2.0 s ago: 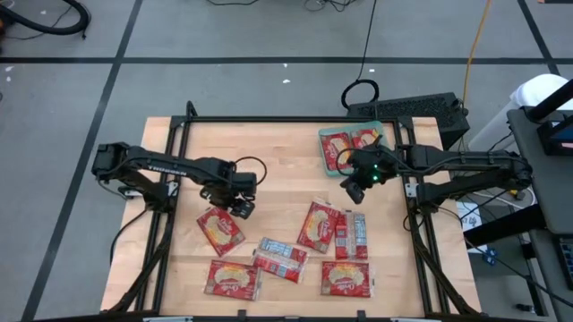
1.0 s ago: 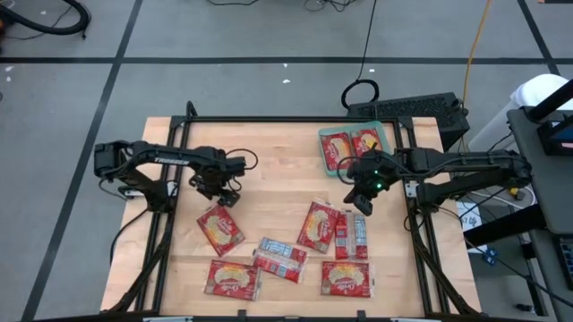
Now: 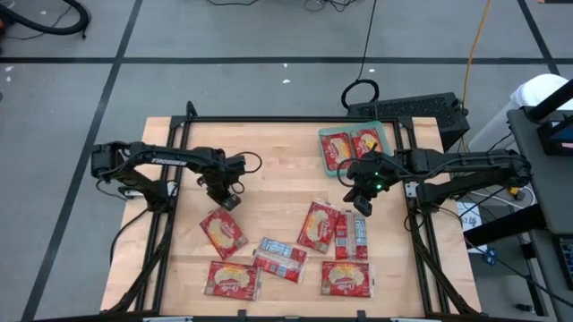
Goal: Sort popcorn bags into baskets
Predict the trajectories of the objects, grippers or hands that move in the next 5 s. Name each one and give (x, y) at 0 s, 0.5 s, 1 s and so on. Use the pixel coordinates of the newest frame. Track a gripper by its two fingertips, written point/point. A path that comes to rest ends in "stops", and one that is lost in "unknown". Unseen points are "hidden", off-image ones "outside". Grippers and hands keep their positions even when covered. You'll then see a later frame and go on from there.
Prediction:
red popcorn bag: (223, 233) (224, 232) (224, 232) (240, 229) (270, 198) (285, 164) (297, 134) (297, 85) (292, 68) (288, 62) (302, 72)
robot's left gripper: (223, 205)/(223, 206) (202, 203)/(208, 208) (212, 208)/(222, 216) (235, 211)/(235, 211) (263, 189)/(263, 189) (274, 153)/(274, 153) (278, 124)/(278, 124) (275, 82)/(275, 82) (263, 58)/(263, 58) (271, 67)/(271, 68) (285, 78)/(285, 78)
robot's right gripper: (344, 200)/(344, 200) (344, 201)/(344, 201) (347, 201)/(347, 201) (346, 195)/(346, 195) (335, 184)/(335, 183) (313, 159)/(316, 157) (310, 135)/(315, 133) (317, 117)/(321, 115) (307, 96)/(311, 93) (310, 76)/(305, 80) (314, 70)/(308, 73)

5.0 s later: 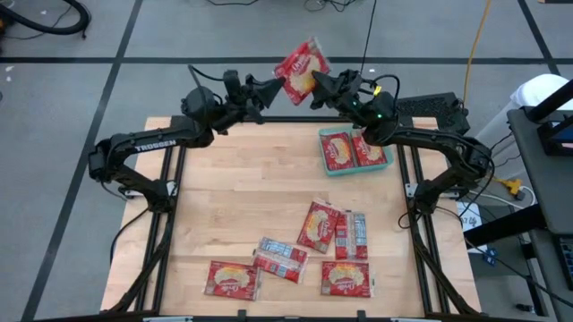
red popcorn bag: (302, 72) (323, 86) (345, 101) (342, 126) (340, 139) (339, 147) (339, 148) stops
robot's left gripper: (285, 78)/(285, 78) (295, 101)/(297, 104) (280, 151)/(288, 154) (260, 172)/(266, 173) (259, 169)/(264, 171) (259, 170)/(265, 172) (261, 169)/(266, 171) (264, 168)/(269, 169) stops
robot's right gripper: (314, 70)/(308, 73) (323, 78)/(322, 78) (345, 97)/(345, 97) (340, 123)/(340, 123) (342, 133)/(342, 133) (337, 143)/(337, 143) (337, 142)/(339, 142) (341, 147)/(346, 145) (339, 147)/(345, 144) (346, 147)/(353, 143) (342, 151)/(347, 148)

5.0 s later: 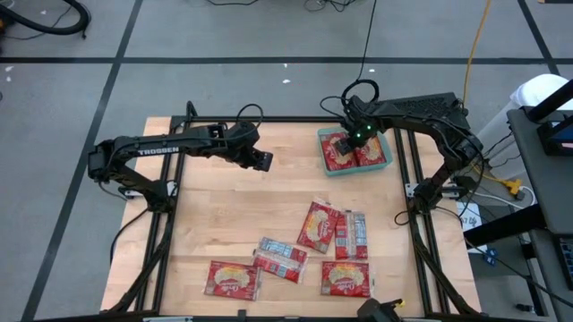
red popcorn bag: (232, 280) (232, 280) (232, 280) (232, 280) (232, 280) (232, 280) (231, 279) (234, 270) (251, 224) (252, 206) (255, 200)
robot's left gripper: (263, 163)/(268, 164) (256, 167)/(261, 169) (240, 187)/(243, 192) (238, 209)/(242, 217) (239, 235)/(247, 247) (224, 259)/(226, 278) (218, 256)/(217, 273) (226, 244)/(226, 244) (239, 203)/(239, 203) (242, 184)/(242, 184) (246, 178)/(246, 178)
robot's right gripper: (342, 151)/(347, 148) (336, 137)/(340, 136) (334, 144)/(339, 144) (322, 155)/(327, 155) (327, 177)/(329, 175) (340, 180)/(341, 177) (343, 178)/(344, 175) (338, 173)/(340, 170) (323, 171)/(326, 169) (294, 184)/(298, 181) (269, 187)/(274, 180)

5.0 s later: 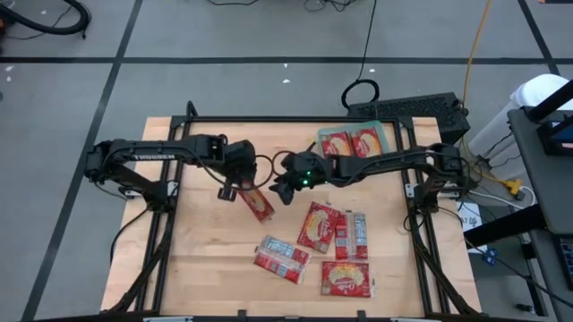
red popcorn bag: (255, 200) (259, 192) (263, 190) (286, 170) (307, 124) (309, 92) (307, 81) (303, 86) (307, 92) (315, 99) (322, 106)
robot's left gripper: (246, 178)/(246, 178) (249, 172)/(249, 172) (254, 171)/(254, 171) (251, 153)/(254, 161) (272, 128)/(277, 133) (298, 110)/(305, 117) (309, 103)/(311, 107) (302, 105)/(302, 105) (304, 124)/(304, 124) (310, 127)/(310, 127) (310, 132)/(312, 133)
robot's right gripper: (269, 187)/(274, 180) (264, 193)/(270, 185) (267, 188)/(267, 188) (293, 169)/(293, 169) (318, 122)/(318, 122) (324, 83)/(324, 83) (319, 81)/(319, 81) (316, 89)/(317, 89) (324, 92)/(325, 93) (330, 102)/(330, 102) (331, 102)/(331, 102)

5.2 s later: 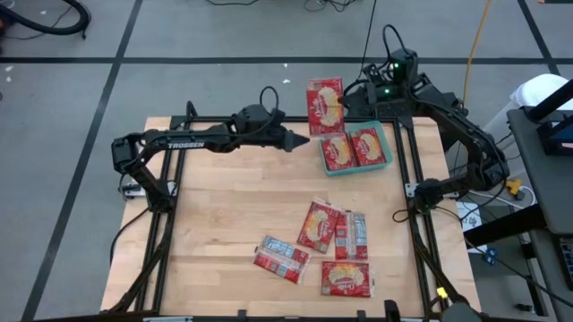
red popcorn bag: (325, 108) (353, 127) (372, 138) (374, 143) (374, 145) (372, 151) stops
robot's left gripper: (305, 137)/(309, 139) (293, 157)/(302, 160) (296, 166)/(300, 169) (296, 171)/(300, 173) (297, 172)/(300, 175) (296, 174)/(299, 178) (295, 172)/(298, 175) (286, 165)/(289, 168) (280, 174)/(284, 177) (279, 181)/(283, 184) (254, 206)/(257, 213)
robot's right gripper: (338, 100)/(338, 100) (364, 125)/(364, 125) (378, 132)/(378, 132) (378, 135)/(378, 135) (380, 134)/(380, 134) (378, 140)/(380, 140) (379, 139)/(384, 139) (360, 139)/(363, 139) (365, 152)/(365, 152) (366, 147)/(366, 147) (353, 154)/(353, 154)

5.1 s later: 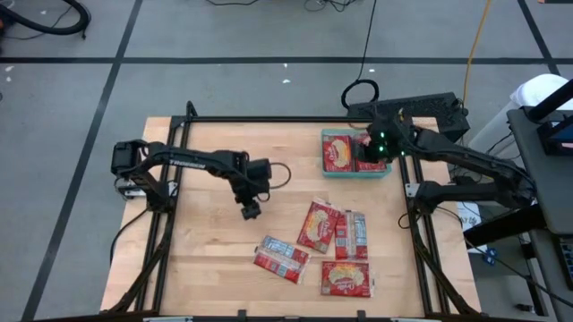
red popcorn bag with blue labels: (282, 259) (282, 259) (282, 259) (282, 259) (286, 263) (288, 247) (287, 224) (284, 205) (285, 199) stops
robot's left gripper: (253, 210)/(255, 217) (255, 221)/(259, 230) (253, 238)/(263, 245) (256, 238)/(266, 242) (265, 246)/(276, 250) (279, 234)/(279, 234) (286, 200)/(286, 200) (286, 187)/(286, 187) (276, 182)/(277, 183) (268, 173)/(272, 184) (260, 168)/(267, 177)
robot's right gripper: (351, 157)/(351, 157) (338, 167)/(338, 167) (337, 181)/(337, 181) (339, 187)/(339, 187) (349, 187)/(349, 187) (347, 185)/(347, 185) (334, 182)/(334, 181) (297, 193)/(299, 188) (285, 190)/(288, 186) (297, 206)/(302, 203) (301, 213)/(306, 210)

